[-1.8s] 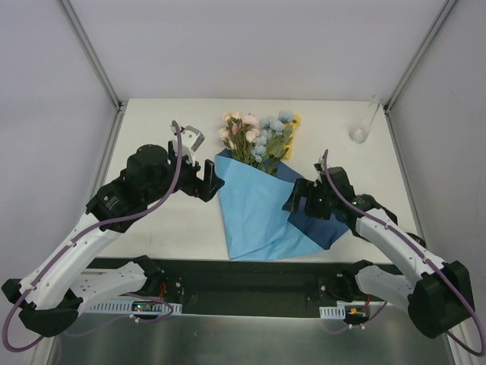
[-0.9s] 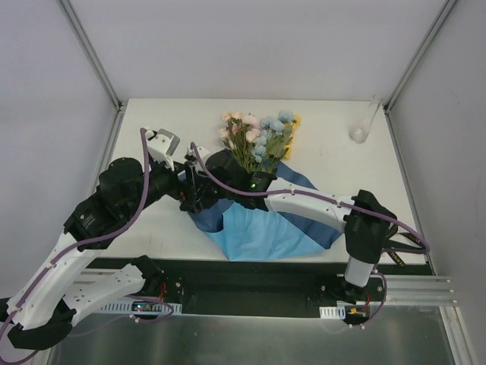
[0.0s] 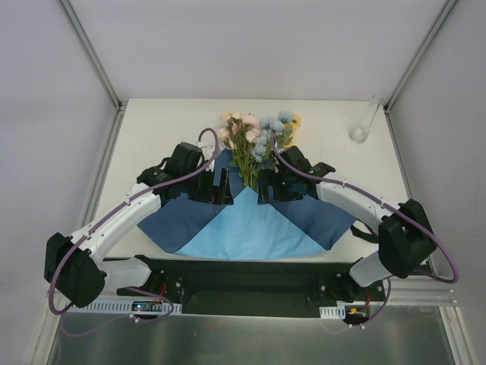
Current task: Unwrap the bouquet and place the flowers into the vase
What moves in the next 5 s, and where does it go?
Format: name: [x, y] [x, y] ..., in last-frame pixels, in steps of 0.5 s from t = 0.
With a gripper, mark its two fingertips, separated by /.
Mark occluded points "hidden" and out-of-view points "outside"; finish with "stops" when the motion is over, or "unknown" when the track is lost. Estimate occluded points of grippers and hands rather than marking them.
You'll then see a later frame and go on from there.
blue wrapping paper: [248, 211] [246, 206] [244, 201] [244, 197] [246, 192] [246, 192] [246, 192] [246, 192] [250, 199] [255, 214] [255, 215]
yellow flower stem: [279, 158] [279, 157] [279, 155] [278, 150] [275, 140] stops
blue flower stem: [267, 156] [267, 154] [267, 152] [266, 147] [264, 137] stops
cream flower stem: [238, 156] [238, 154] [238, 152] [238, 148] [238, 139] stops
pink flower stem: [248, 157] [248, 156] [248, 154] [248, 150] [248, 142] stops
robot's left gripper: [211, 197]/[233, 201] [233, 198]/[239, 197] [237, 196]/[237, 196] [236, 167]/[236, 166] [229, 160]/[238, 156] [234, 190]/[244, 189] [223, 175]/[238, 174] [242, 188]/[252, 183] [247, 224]/[255, 223] [245, 176]/[252, 173] [262, 153]/[270, 153]
robot's right gripper: [260, 202]/[282, 200] [262, 216]/[277, 213] [270, 214]/[270, 214] [268, 184]/[268, 184] [271, 182]/[275, 182] [283, 230]/[297, 226] [311, 177]/[335, 184] [282, 163]/[300, 173] [287, 214]/[307, 220] [295, 253]/[314, 258] [300, 218]/[321, 220]

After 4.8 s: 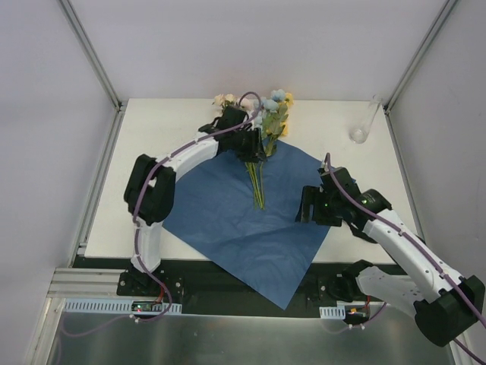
yellow flower stem: [275, 140] [275, 140] [275, 140] [279, 141] [289, 141] [294, 153] [296, 150] [314, 122] [430, 54] [445, 23] [434, 24]
blue flower stem: [264, 137] [264, 137] [264, 137] [266, 138] [274, 145] stops
robot's left gripper: [259, 160]/[266, 159] [257, 160]/[264, 161] [262, 165]/[263, 166] [264, 163]/[265, 163] [268, 154]/[268, 154] [267, 169]/[267, 169] [268, 170]/[268, 170] [247, 161]/[260, 165] [238, 171]/[253, 180] [238, 173]/[254, 182] [232, 170]/[247, 176]
robot's right gripper: [297, 220]/[318, 222] [305, 221]/[326, 223] [305, 221]/[326, 222] [299, 208]/[320, 213] [280, 160]/[294, 174] [275, 149]/[284, 163] [281, 157]/[282, 159] [294, 136]/[294, 136] [414, 64]/[415, 64] [442, 21]/[442, 21] [425, 20]/[425, 20]

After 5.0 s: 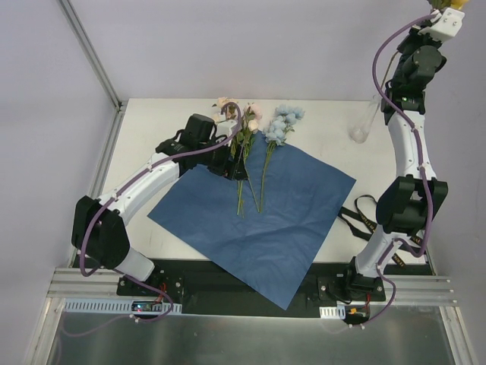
yellow flower stem: [433, 24] [429, 35] [426, 45] [427, 50] [422, 56] [419, 66] stops
robot's left gripper: [232, 170]/[248, 177] [233, 171]/[248, 177] [233, 171]/[247, 176] [233, 171]/[247, 177] [233, 172]/[248, 178] [237, 171]/[252, 178] [243, 173]/[258, 184] [242, 172]/[258, 184] [241, 172]/[257, 184] [242, 174]/[257, 185] [244, 178]/[258, 187]
robot's right gripper: [424, 20]/[425, 21] [419, 28]/[419, 28] [414, 53]/[414, 53] [410, 62]/[411, 62] [400, 71]/[402, 72] [382, 83]/[406, 93] [392, 118]/[416, 137] [288, 151]/[309, 157] [259, 163]/[267, 166] [259, 162]/[265, 164] [260, 162]/[264, 163]

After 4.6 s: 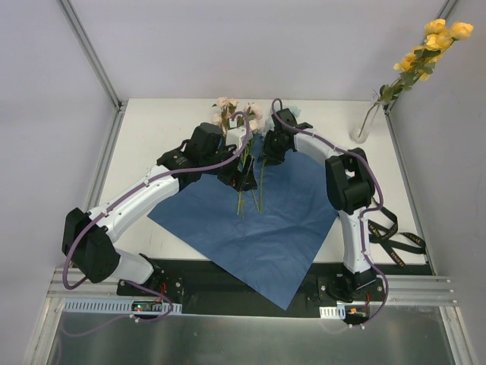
blue flower stem: [274, 144] [273, 144] [273, 144] [273, 145] [274, 147] [278, 143] [295, 123] [294, 143] [295, 146] [296, 156] [296, 157]
robot's left gripper: [242, 175]/[257, 186] [246, 179]/[258, 187] [251, 160]/[262, 160] [259, 165]/[269, 167] [260, 170]/[263, 171] [262, 170]/[262, 170] [271, 147]/[271, 148] [270, 169]/[270, 169] stops
robot's right gripper: [259, 161]/[265, 164] [259, 162]/[263, 164] [277, 174]/[288, 179] [313, 175]/[326, 180] [310, 178]/[323, 183] [301, 172]/[316, 178] [290, 143]/[306, 154] [286, 135]/[296, 143] [281, 144]/[289, 151] [282, 151]/[291, 160] [284, 155]/[294, 167]

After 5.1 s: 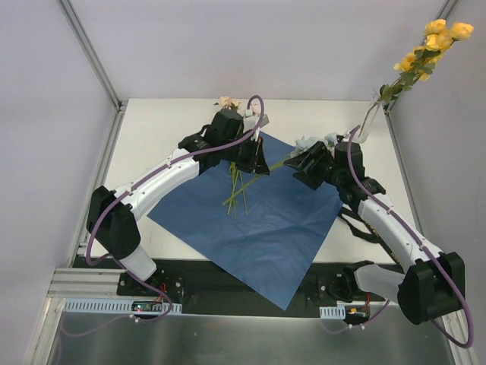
blue flower stem: [296, 157] [297, 156] [337, 122] [377, 87] [413, 52] [409, 35] [403, 21] [401, 22] [399, 31] [399, 42] [401, 54]
robot's left gripper: [270, 172]/[270, 172] [271, 172]/[271, 172] [272, 172]/[273, 172] [267, 169]/[277, 174] [257, 164]/[271, 172] [247, 158]/[268, 171] [243, 158]/[263, 170] stops
robot's right gripper: [285, 162]/[294, 173] [284, 153]/[290, 164] [292, 154]/[293, 155] [318, 126]/[318, 126] [398, 71]/[398, 71] [412, 30]/[413, 30] [410, 12]/[410, 12] [406, 14]/[406, 14] [403, 28]/[404, 28] [400, 45]/[401, 45] [393, 60]/[394, 60]

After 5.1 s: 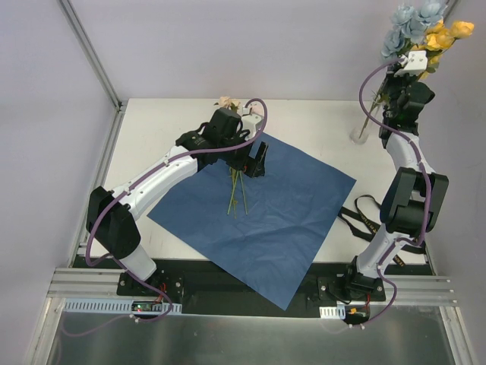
blue flower stem: [401, 58] [401, 65] [404, 74] [414, 76] [403, 73] stops
cream flower stem: [230, 144] [230, 144] [230, 144] [230, 144] [230, 144] [230, 144] [230, 144] [230, 144] [236, 142] [246, 137] [257, 132]
robot's left gripper: [244, 161]/[264, 173] [245, 161]/[265, 173] [249, 164]/[269, 177] [256, 167]/[275, 182] [259, 170]/[278, 187] [257, 168]/[276, 184] [239, 164]/[250, 167] [228, 160]/[238, 160] [234, 166]/[236, 166] [232, 146]/[232, 146] [247, 143]/[248, 143]
robot's right gripper: [391, 65]/[392, 64] [387, 75]/[389, 74] [375, 88]/[389, 88] [369, 95]/[398, 97] [369, 94]/[398, 98] [368, 111]/[397, 121] [301, 157]/[327, 162] [283, 175]/[307, 177] [285, 182]/[309, 183] [285, 182]/[309, 183] [268, 156]/[286, 157]

